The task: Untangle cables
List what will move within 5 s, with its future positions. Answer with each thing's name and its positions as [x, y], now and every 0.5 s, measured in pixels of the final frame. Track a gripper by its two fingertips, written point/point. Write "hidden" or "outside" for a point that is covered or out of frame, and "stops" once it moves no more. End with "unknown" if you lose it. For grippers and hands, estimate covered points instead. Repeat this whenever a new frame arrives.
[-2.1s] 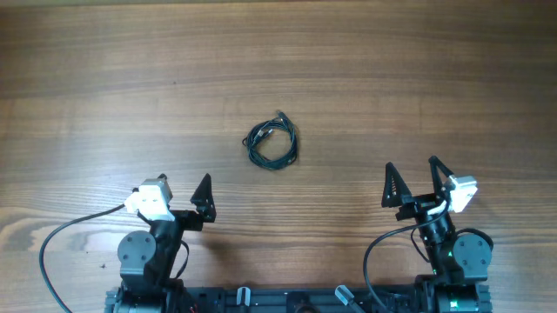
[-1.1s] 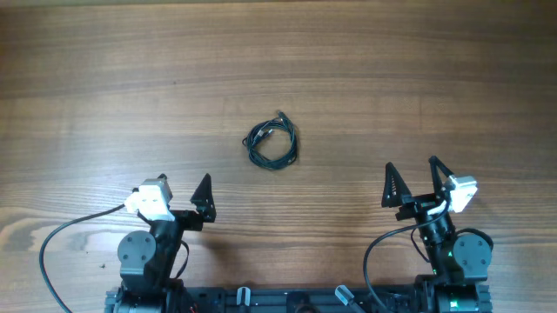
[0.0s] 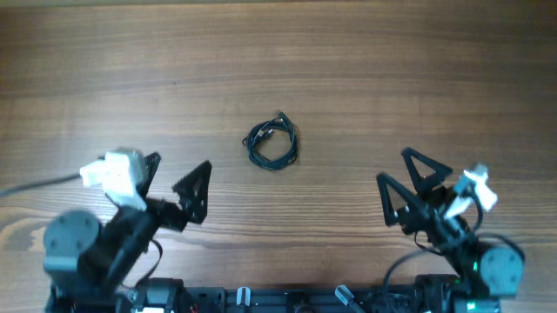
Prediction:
black cable: [272, 142] [272, 142] [272, 142] [272, 142] [272, 144] [264, 144] [267, 154] [278, 160] [277, 160] [279, 152] [286, 123]
thin black cable: [272, 143] [272, 143] [272, 143] [272, 143] [272, 146] [264, 145] [267, 156] [274, 154] [272, 154] [275, 147] [283, 120]
black cable: [272, 143] [272, 143] [272, 143] [272, 143] [273, 145] [265, 145] [268, 156] [274, 153] [272, 153] [275, 146] [284, 119]
robot's left gripper: [161, 153]/[208, 161] [185, 150]/[230, 143] [216, 149]/[242, 142] [230, 147]/[255, 139] [245, 151]/[253, 148] [254, 132]/[254, 132] [255, 110]/[255, 110] [185, 133]/[210, 128] [156, 167]/[185, 159] stops
robot's right gripper: [380, 171]/[404, 149] [355, 135]/[390, 143] [328, 147]/[369, 144] [330, 152]/[371, 149] [331, 154]/[372, 152] [328, 143]/[367, 140] [304, 124]/[338, 114] [295, 150]/[330, 136] [255, 163]/[291, 165] [274, 160]/[295, 183] [285, 164]/[286, 164]

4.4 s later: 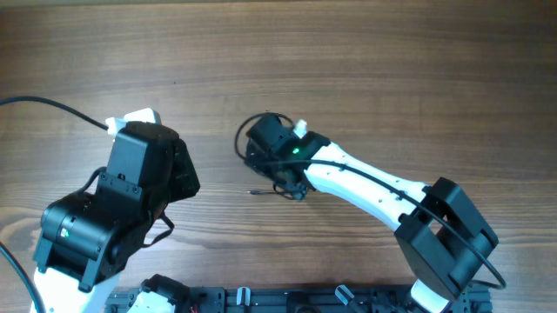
black cable: [277, 160] [284, 131] [291, 101] [294, 93] [291, 115] [282, 130] [271, 139] [273, 143] [278, 139] [289, 135] [291, 131]
thin black cable: [272, 154] [281, 127] [289, 100] [293, 93] [289, 117] [281, 132] [270, 141] [272, 145] [278, 141] [289, 138] [292, 136]
black cable: [272, 153] [282, 126] [291, 99] [295, 92] [291, 115] [283, 130] [272, 139] [275, 142] [280, 138] [290, 135] [293, 132]
robot's left gripper: [156, 168]/[187, 160] [156, 168]/[187, 160] [159, 172]/[201, 162] [196, 128]/[245, 129] [251, 99]/[269, 109] [223, 123]/[249, 142] [223, 120]/[259, 147] [217, 147]/[253, 173] [218, 166]/[252, 200] [229, 144]/[259, 172] [236, 126]/[261, 136]
robot's right gripper: [257, 162]/[290, 185] [280, 162]/[295, 174] [286, 126]/[287, 126] [318, 86]/[320, 85] [292, 112]/[293, 112] [396, 107]/[397, 108] [291, 126]/[292, 125] [295, 125]/[296, 124] [300, 123]/[301, 122] [291, 127]/[292, 127] [292, 129]/[293, 128]

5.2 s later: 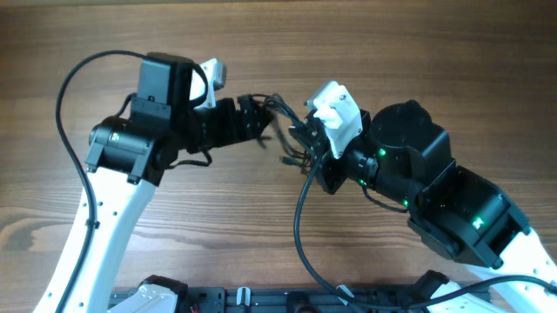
black cable: [289, 130] [288, 130] [287, 130] [286, 130] [289, 133] [292, 136] [293, 136] [295, 137] [300, 143] [281, 147] [248, 156]
thin black cable: [292, 136] [290, 135] [287, 134] [285, 133] [288, 136] [292, 138] [293, 139] [295, 140] [300, 148] [280, 156] [239, 163]
black cable: [292, 132] [290, 132] [289, 131] [288, 130] [291, 133] [294, 136] [295, 137] [297, 138] [302, 144] [278, 149] [235, 150]
robot's left gripper: [237, 127]/[272, 117] [263, 111]/[289, 99] [278, 136]/[299, 117] [241, 120]/[259, 90] [263, 114]/[265, 64] [245, 142]/[239, 91] [250, 149]/[253, 103] [276, 155]/[286, 106] [295, 131]/[295, 131] [230, 77]/[230, 77] [190, 58]/[190, 58]
robot's right gripper: [292, 129]/[293, 128] [293, 129]/[294, 128] [301, 123]/[302, 122] [303, 123]/[304, 122] [305, 127]/[306, 126] [308, 128]/[309, 127] [308, 129]/[310, 128] [309, 130]/[310, 129] [312, 136]/[313, 135] [299, 152]/[346, 118] [275, 151]/[315, 117]

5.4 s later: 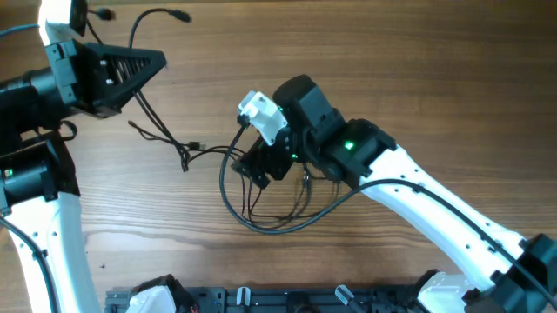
black cable: [231, 152] [233, 120] [313, 78] [343, 58] [394, 48] [444, 88] [472, 126] [492, 157] [480, 162] [474, 163] [474, 163]
thin black cable: [226, 158] [226, 163] [246, 152] [256, 165] [263, 177] stops
black cable: [220, 146] [223, 150] [248, 144] [261, 158] [270, 170] stops
robot's left gripper: [165, 59]/[165, 59] [166, 60]/[163, 56] [191, 97]/[176, 68] [238, 154]/[232, 137] [242, 164]/[238, 156] stops
robot's right gripper: [234, 167]/[258, 132] [292, 101]/[292, 101] [386, 59]/[387, 59] [419, 31]/[419, 31] outside outside outside outside outside/[553, 187] [525, 147]/[518, 186] [513, 137]/[515, 159]

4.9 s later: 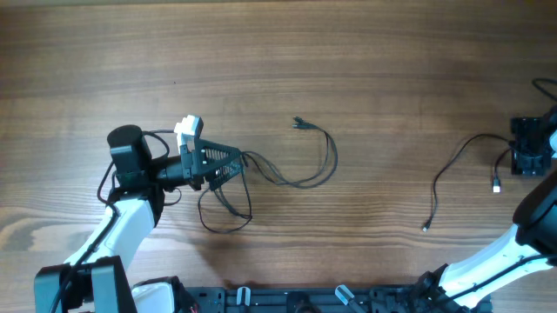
black cable: [474, 163] [480, 158] [509, 148] [500, 143] [500, 143] [500, 143] [500, 143] [504, 141] [541, 131] [548, 129] [548, 129]
robot's right gripper: [515, 135]/[516, 166] [514, 146]/[514, 146] outside [517, 77]/[522, 122] [457, 128]/[467, 165] [472, 134]/[472, 135] [469, 125]/[479, 154] [479, 130]/[479, 130] outside [539, 68]/[535, 112] [457, 92]/[480, 123]

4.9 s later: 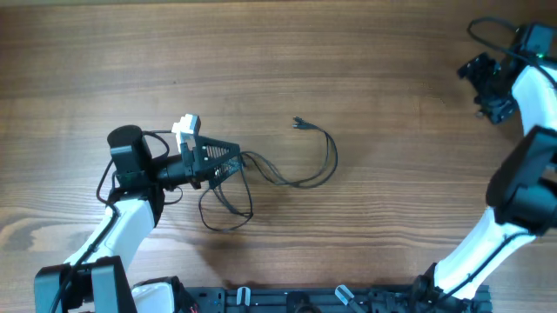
thin black cable: [263, 177] [263, 177] [263, 177] [263, 177] [266, 178] [262, 184] [256, 190] [251, 196] [251, 198] [278, 151] [292, 122]
black cable: [270, 170] [270, 170] [270, 170] [270, 170] [274, 173] [270, 176] [264, 180] [259, 184] [259, 185] [288, 149] [315, 130]
robot's left gripper: [242, 165]/[239, 150] [242, 165]/[239, 150] [242, 165]/[239, 150] [242, 165]/[239, 150] [238, 162]/[238, 143] [195, 215]/[212, 179] [147, 175]/[182, 143] [121, 185]/[163, 152] [122, 188]/[163, 154] [117, 195]/[160, 161] [114, 196]/[157, 161]
robot's right gripper: [462, 81]/[486, 112] [470, 95]/[487, 118] [488, 118]/[488, 118] outside [454, 95]/[479, 125] [333, 138]/[369, 136] [269, 183]/[304, 163] [254, 207]/[294, 201] [229, 221]/[257, 215] [265, 180]/[266, 180] [325, 75]/[327, 76]

